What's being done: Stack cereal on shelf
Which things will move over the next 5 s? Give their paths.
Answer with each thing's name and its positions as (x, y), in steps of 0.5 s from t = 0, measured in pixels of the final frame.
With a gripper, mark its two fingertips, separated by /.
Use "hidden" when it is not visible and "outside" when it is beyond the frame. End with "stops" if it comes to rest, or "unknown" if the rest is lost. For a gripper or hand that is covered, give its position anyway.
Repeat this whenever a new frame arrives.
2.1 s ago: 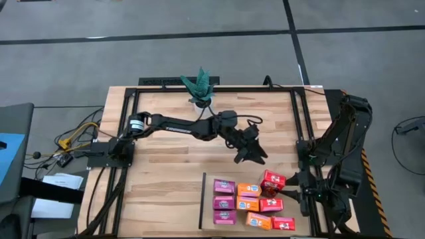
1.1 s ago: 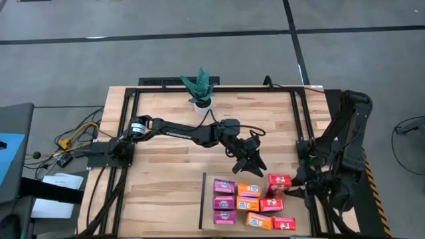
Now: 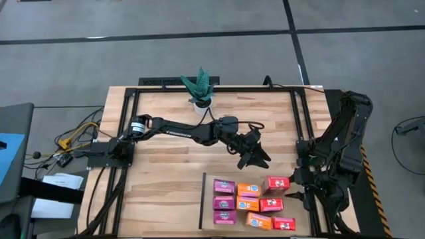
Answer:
robot's left gripper: (271, 162)/(268, 168) (271, 162)/(268, 168) (269, 154)/(266, 157) (253, 135)/(252, 136) (227, 113)/(226, 113) (221, 113)/(221, 114) (220, 116)/(220, 116) (219, 117)/(219, 117) stops
robot's right gripper: (285, 196)/(284, 183) (293, 199)/(292, 186) (293, 176)/(293, 167) (286, 170)/(286, 165) (283, 172)/(283, 171) (282, 176)/(282, 175) (285, 185)/(285, 184) (277, 174)/(277, 173) (279, 181)/(279, 181) (282, 183)/(282, 183) (277, 171)/(277, 171)

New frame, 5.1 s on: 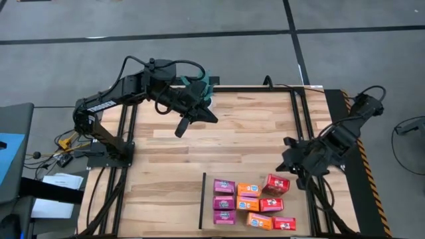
robot's right gripper: (276, 170)/(276, 170) (275, 175)/(275, 175) (271, 181)/(271, 180) (272, 184)/(272, 183) (269, 181)/(268, 181) (270, 178)/(270, 178) (273, 182)/(273, 182) (274, 181)/(274, 181) (269, 182)/(269, 182) (270, 186)/(270, 186) (268, 182)/(268, 182)

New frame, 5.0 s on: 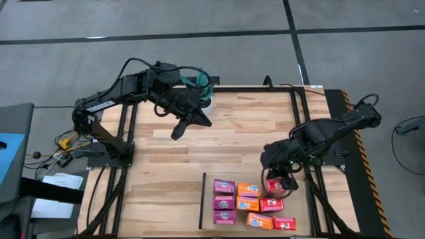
orange cereal box: (259, 221) (259, 221) (259, 221) (259, 221) (258, 221) (258, 220) (253, 219) stops
red cereal box: (283, 223) (283, 223) (283, 223) (283, 223) hidden hidden hidden (283, 223) (283, 223) (279, 221) (275, 220)
robot's left gripper: (211, 124)/(211, 125) (208, 123)/(207, 123) (195, 117)/(195, 117) (193, 120)/(193, 120) (195, 124)/(195, 124) (195, 133)/(195, 133) (194, 136)/(194, 136) (195, 134)/(195, 134) (195, 133)/(195, 133) stops
robot's right gripper: (268, 182)/(268, 182) (279, 184)/(279, 184) (283, 216)/(283, 216) (274, 225)/(274, 225) (277, 229)/(277, 229) (272, 229)/(272, 229) (267, 225)/(267, 225) (268, 227)/(268, 226) (298, 234)/(298, 234) (295, 227)/(295, 226) (290, 225)/(290, 223)

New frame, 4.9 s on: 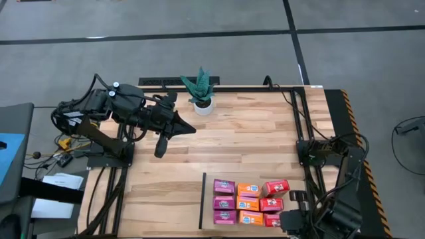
robot's left gripper: (196, 131)/(196, 131) (196, 131)/(196, 131) (196, 131)/(196, 131) (196, 129)/(196, 129) (196, 129)/(196, 129) (196, 129)/(196, 129) (185, 115)/(185, 115) (167, 112)/(167, 112) (156, 132)/(156, 132) (149, 141)/(149, 141) (145, 142)/(145, 142)
robot's right gripper: (289, 224)/(289, 222) (289, 208)/(289, 207) (299, 187)/(299, 186) (291, 184)/(291, 184) (287, 190)/(287, 189) (289, 195)/(289, 195) (291, 196)/(291, 196) (303, 138)/(302, 135) (314, 140)/(313, 138) (300, 147)/(299, 145) (292, 145)/(290, 143)

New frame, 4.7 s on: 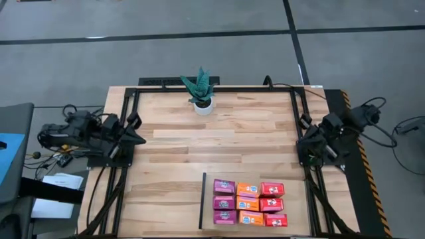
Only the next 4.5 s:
robot's left gripper: (147, 142)/(147, 142) (151, 143)/(151, 143) (162, 147)/(162, 147) (166, 147)/(166, 147) (166, 151)/(166, 151) stops
robot's right gripper: (299, 144)/(297, 143) (286, 148)/(285, 146) (270, 150)/(269, 149) stops

